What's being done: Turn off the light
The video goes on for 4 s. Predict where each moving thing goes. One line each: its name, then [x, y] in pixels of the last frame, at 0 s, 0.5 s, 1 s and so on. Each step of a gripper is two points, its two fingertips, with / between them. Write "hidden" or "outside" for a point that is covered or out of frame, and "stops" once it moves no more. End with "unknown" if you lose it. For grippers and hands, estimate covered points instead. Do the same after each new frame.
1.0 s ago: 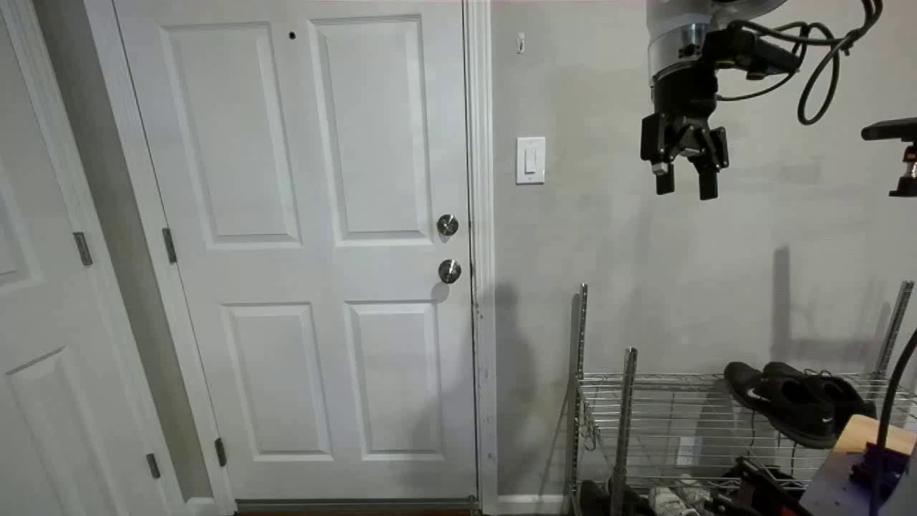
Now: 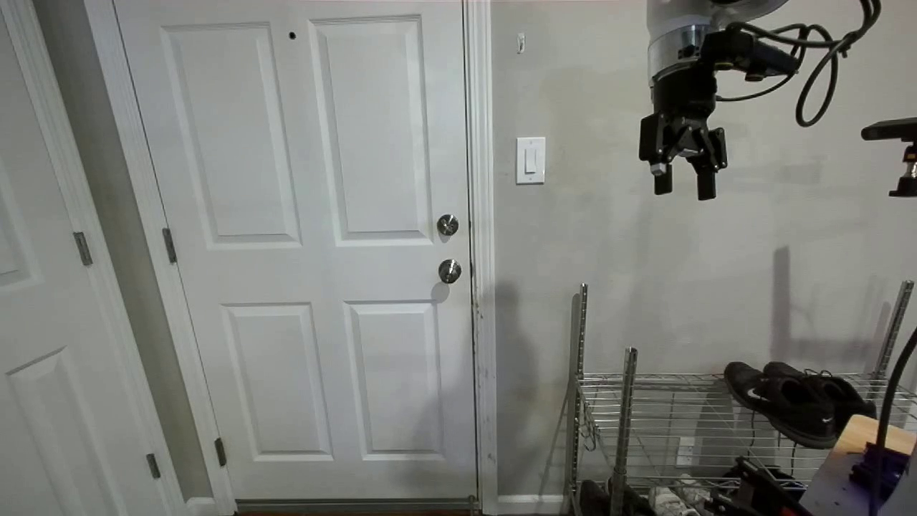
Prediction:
black robot gripper: [663, 192]/[706, 198] [641, 209]/[680, 214] [608, 227]/[626, 226] [581, 221]/[585, 223] [566, 207]/[568, 208] [553, 192]/[556, 192] [543, 177]/[546, 178] [537, 174]/[540, 174] [531, 170]/[534, 171]

